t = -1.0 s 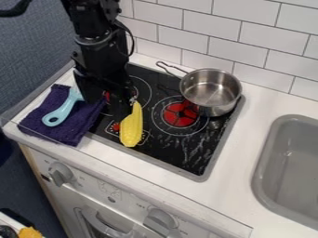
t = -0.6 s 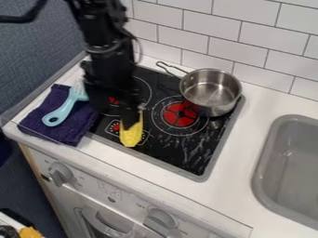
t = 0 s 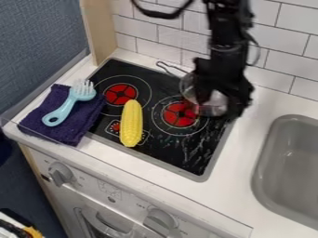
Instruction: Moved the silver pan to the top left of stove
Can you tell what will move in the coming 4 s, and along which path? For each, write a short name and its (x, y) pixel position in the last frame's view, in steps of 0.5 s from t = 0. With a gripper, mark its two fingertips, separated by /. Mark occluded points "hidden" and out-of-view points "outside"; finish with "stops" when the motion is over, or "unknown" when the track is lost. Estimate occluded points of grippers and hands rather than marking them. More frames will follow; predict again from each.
silver pan: (209, 92) (208, 92) (201, 91) (195, 90) (172, 85) (144, 79) (130, 75) (135, 77) (135, 77)
black robot gripper: (201, 103)/(231, 120) (211, 104)/(238, 121) (214, 105)/(231, 117) (217, 106)/(225, 112) (194, 101)/(200, 105) (166, 95)/(171, 98) (151, 92)/(155, 94) (148, 79)/(165, 90) (148, 64)/(174, 77)

